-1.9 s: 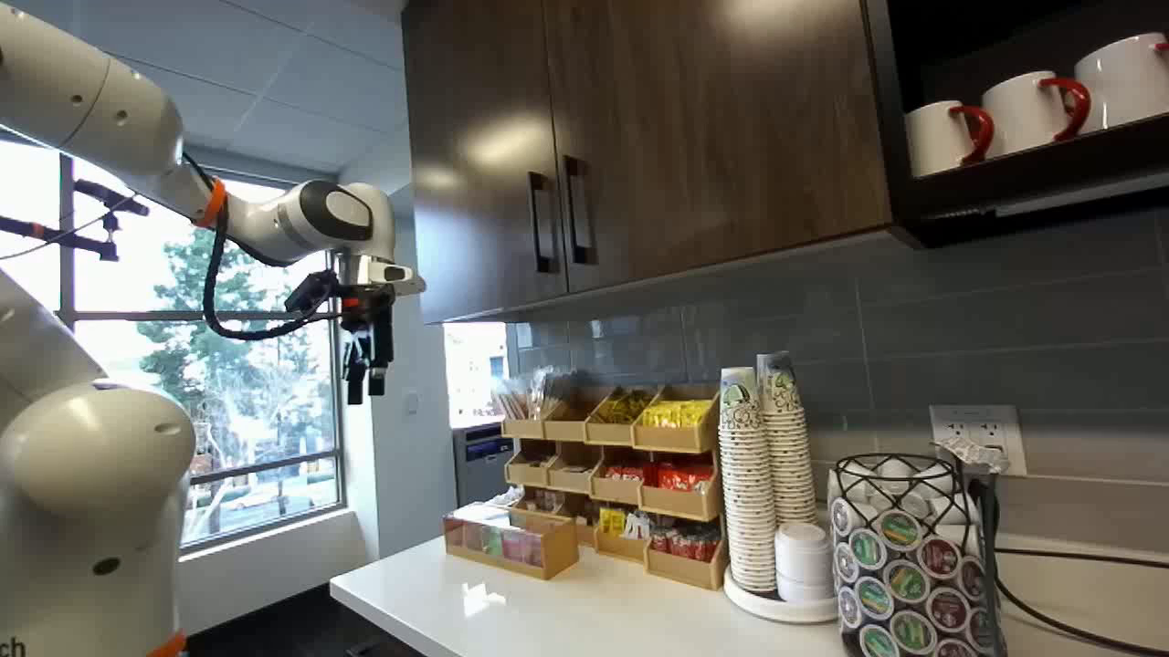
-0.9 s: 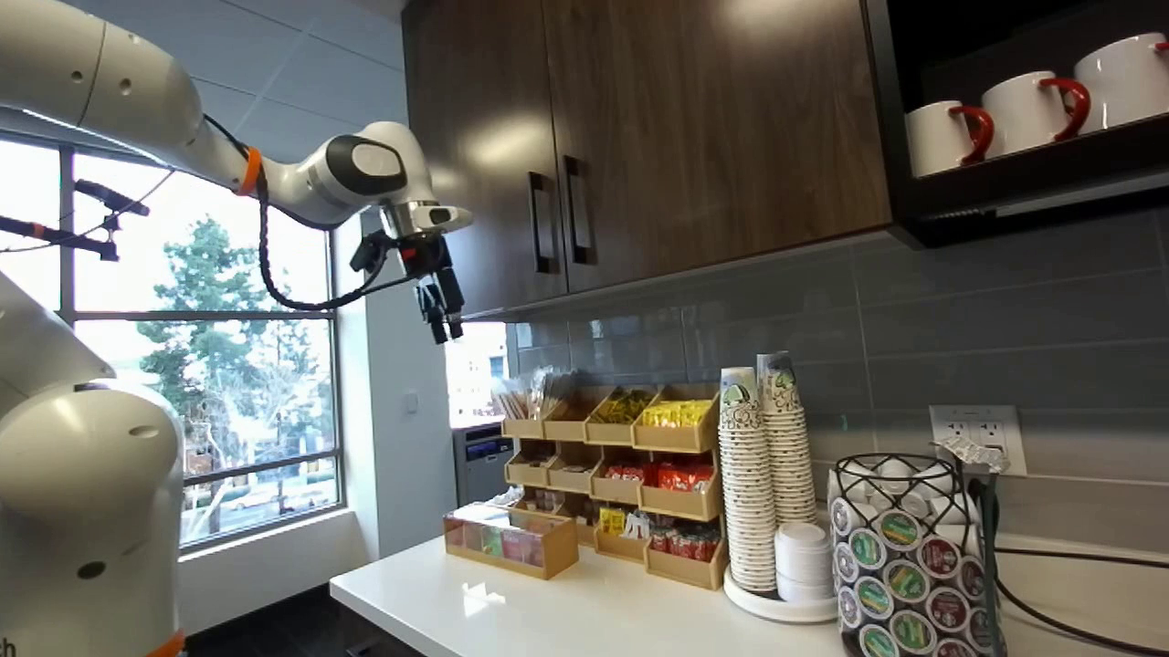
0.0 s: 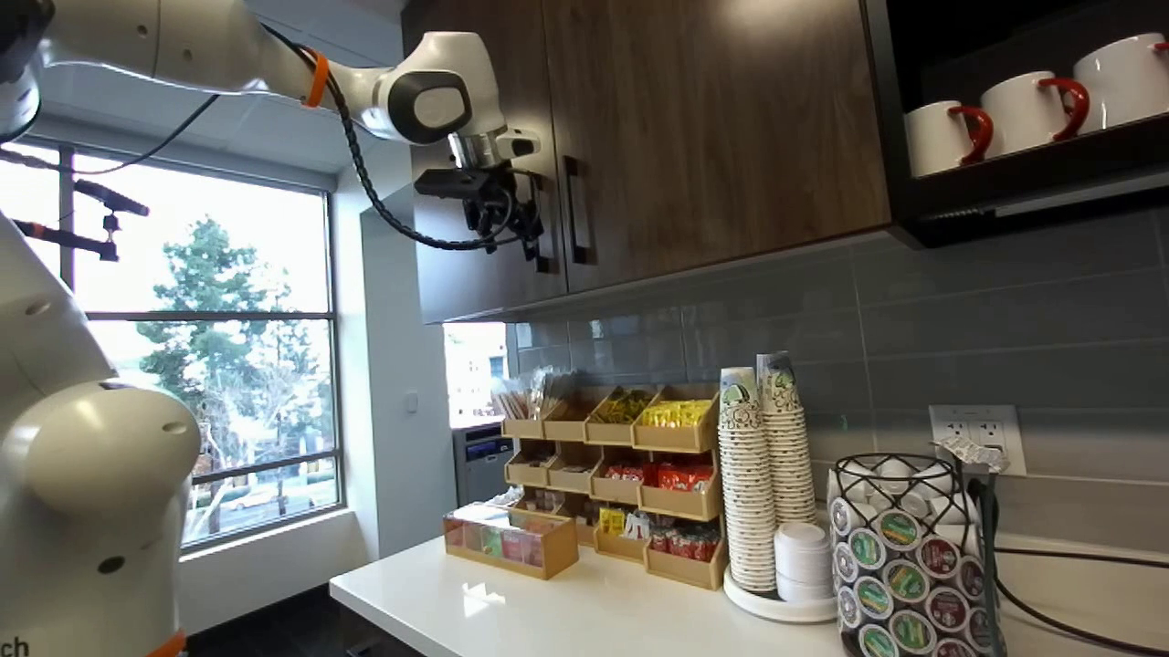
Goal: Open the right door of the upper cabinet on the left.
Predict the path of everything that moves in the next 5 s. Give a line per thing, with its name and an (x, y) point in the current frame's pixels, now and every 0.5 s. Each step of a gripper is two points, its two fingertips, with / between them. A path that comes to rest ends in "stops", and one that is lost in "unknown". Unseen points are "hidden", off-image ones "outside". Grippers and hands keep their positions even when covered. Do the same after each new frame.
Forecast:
gripper: (531, 260)/(494, 255) (532, 258)/(495, 253) (536, 240)/(495, 233) (548, 233)/(507, 224) (553, 232)/(511, 224) (554, 228)/(512, 220) (568, 222)/(526, 215) (568, 225)/(527, 214) stops

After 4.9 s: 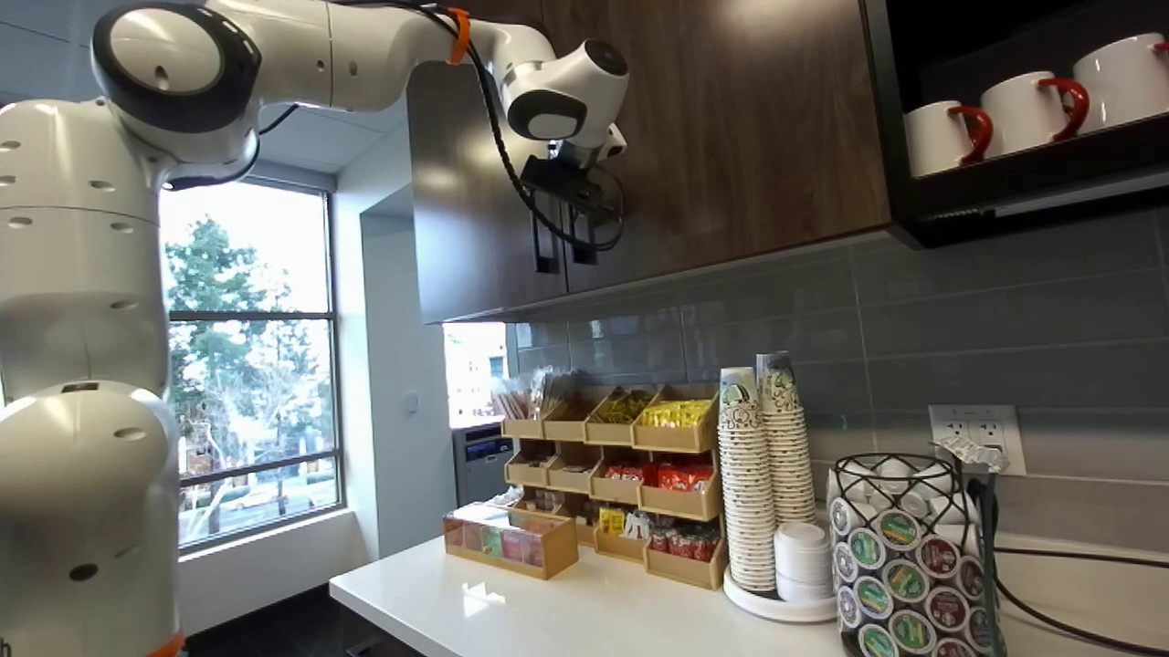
dark wooden cabinet door: (709, 128) (709, 128) (709, 128) (709, 128) (702, 127) (694, 126) (684, 125) (670, 124) (663, 123) stops
gripper: (571, 223)/(531, 206) (574, 225)/(534, 209) (572, 230)/(535, 216) (570, 230)/(555, 224) (561, 228)/(550, 223) (547, 224)/(536, 219) (520, 213)/(507, 207) (496, 199)/(482, 191) (490, 192)/(475, 184) (485, 183)/(469, 175) (517, 154)/(477, 138)

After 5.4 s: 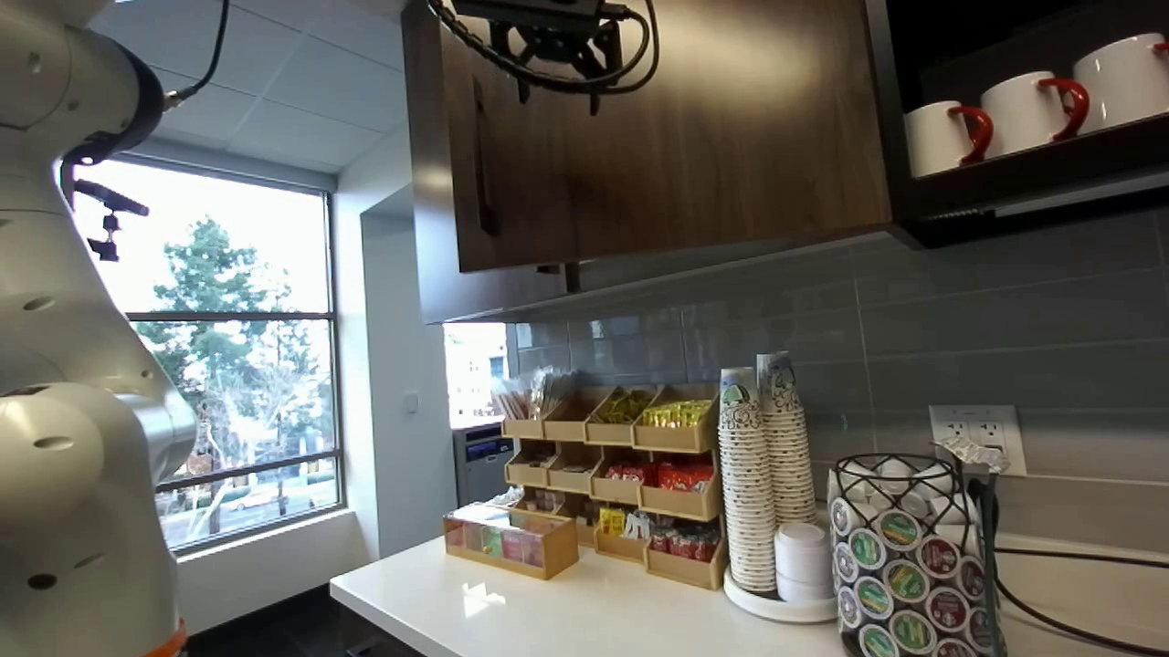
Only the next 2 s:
gripper: (594, 113)/(530, 103) (608, 88)/(541, 84) (607, 83)/(540, 80) (581, 47)/(505, 40) (554, 16)/(470, 7)

